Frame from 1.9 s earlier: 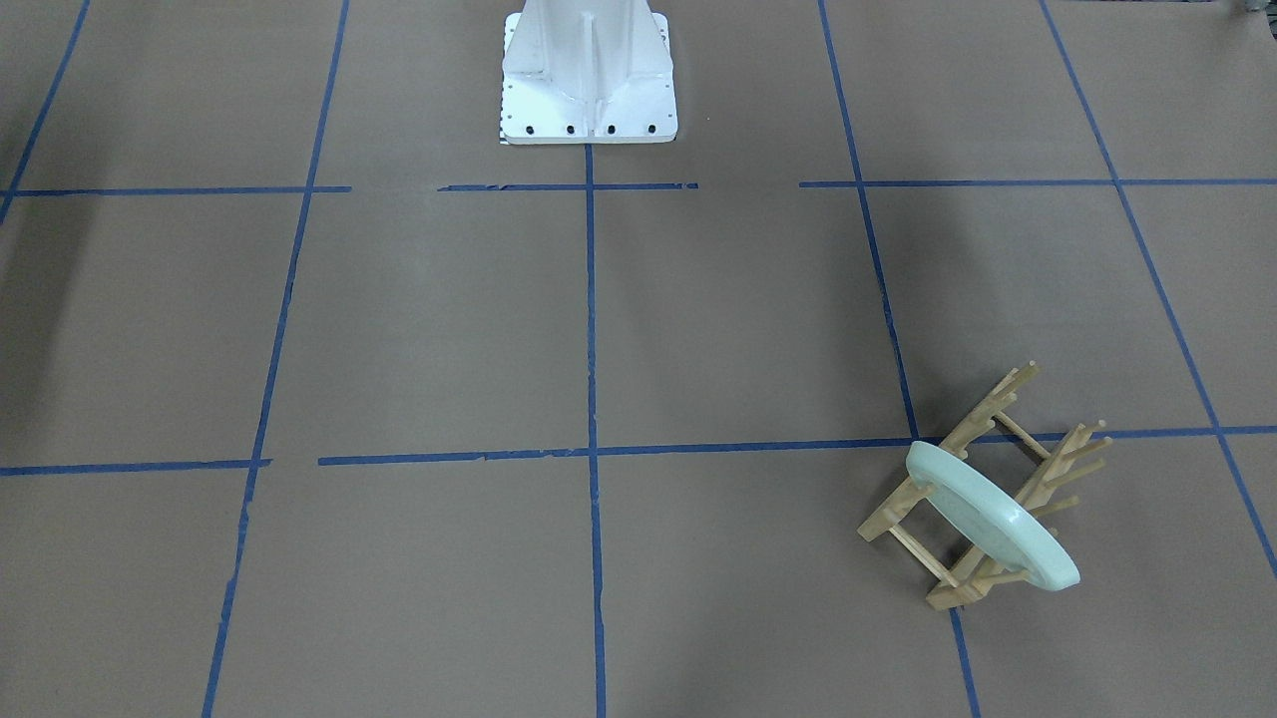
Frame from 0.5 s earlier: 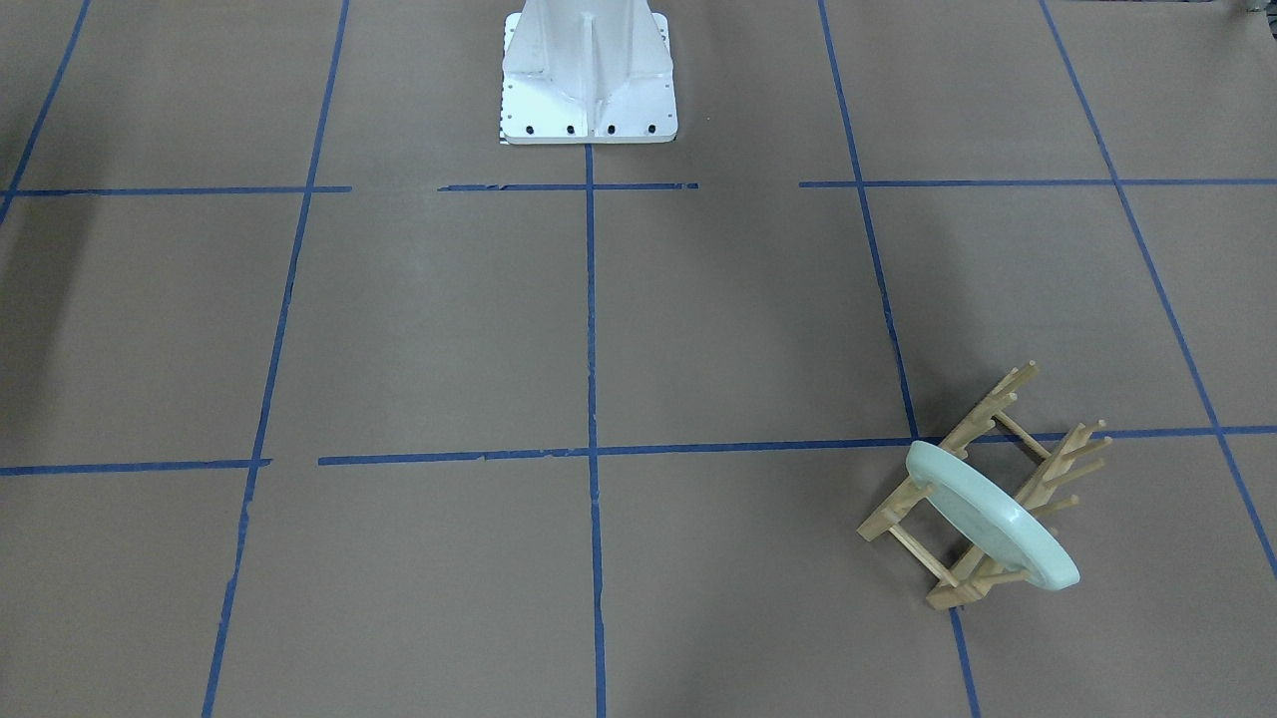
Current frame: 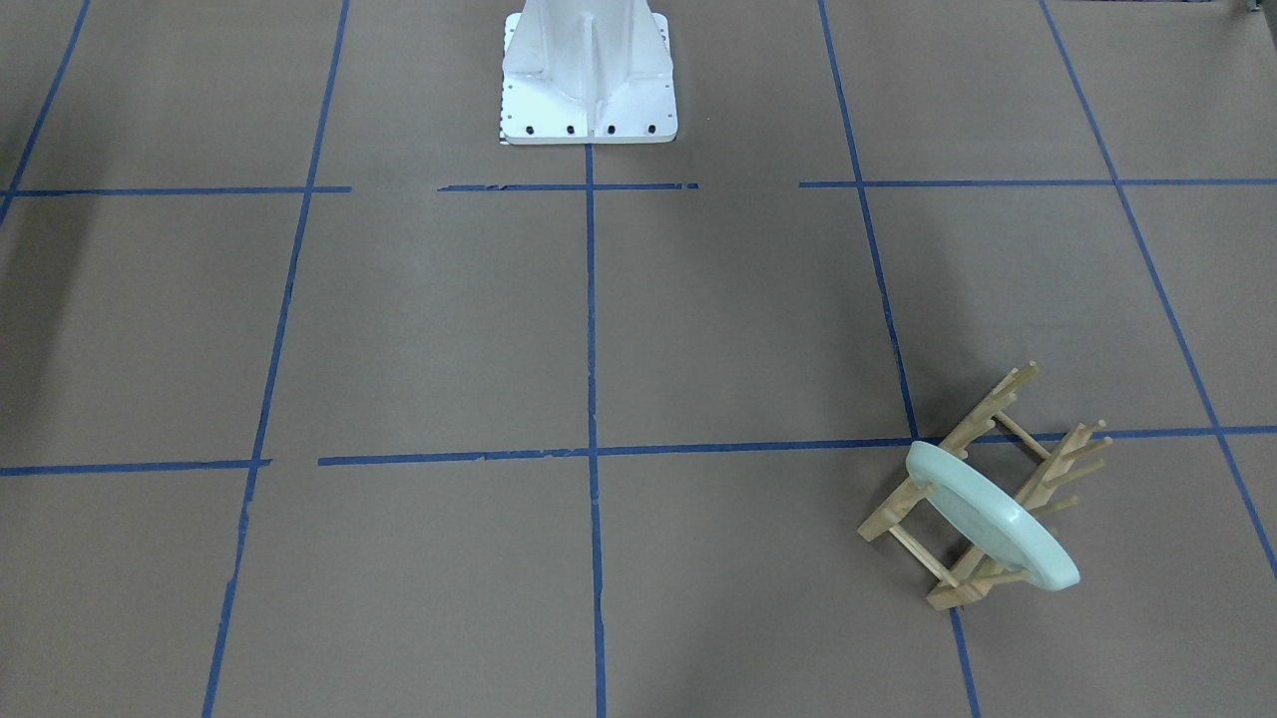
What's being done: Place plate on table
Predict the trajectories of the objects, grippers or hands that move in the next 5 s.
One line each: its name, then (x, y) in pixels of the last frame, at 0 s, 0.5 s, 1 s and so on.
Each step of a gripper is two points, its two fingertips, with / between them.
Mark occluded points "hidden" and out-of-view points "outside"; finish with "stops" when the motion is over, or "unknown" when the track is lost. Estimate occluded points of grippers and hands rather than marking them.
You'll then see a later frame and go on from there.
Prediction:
pale green plate: (990, 517) (990, 517) (990, 517) (990, 517) (988, 518) (988, 521) (1001, 514) (1054, 480) (1108, 445) (1075, 408) (961, 367)
robot's left gripper: outside (1194, 499)/(1197, 527) (1053, 500)/(1034, 522) (971, 499)/(943, 515) (965, 504)/(942, 516) (970, 508)/(953, 516) (975, 510)/(972, 511) (1024, 499)/(1023, 499) (1111, 452)/(1110, 452) (1071, 332)/(1069, 331) (846, 311)/(843, 311)

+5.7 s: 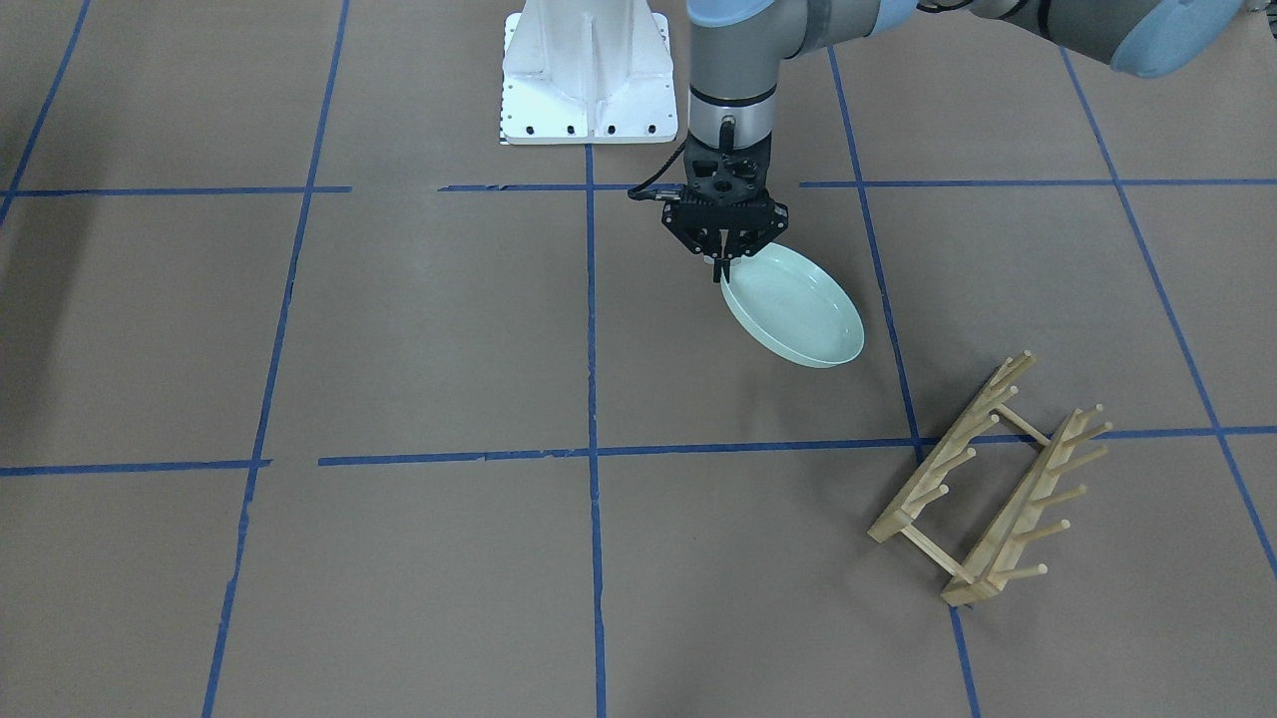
pale green plate: (792, 305) (787, 311) (782, 321) (776, 336) stops
robot's left gripper: (722, 278)/(719, 278) (713, 282)/(710, 282) (719, 293)/(716, 292) (735, 288)/(693, 284) (761, 296)/(686, 290) (955, 354)/(854, 341) outside/(1188, 347) outside outside outside outside

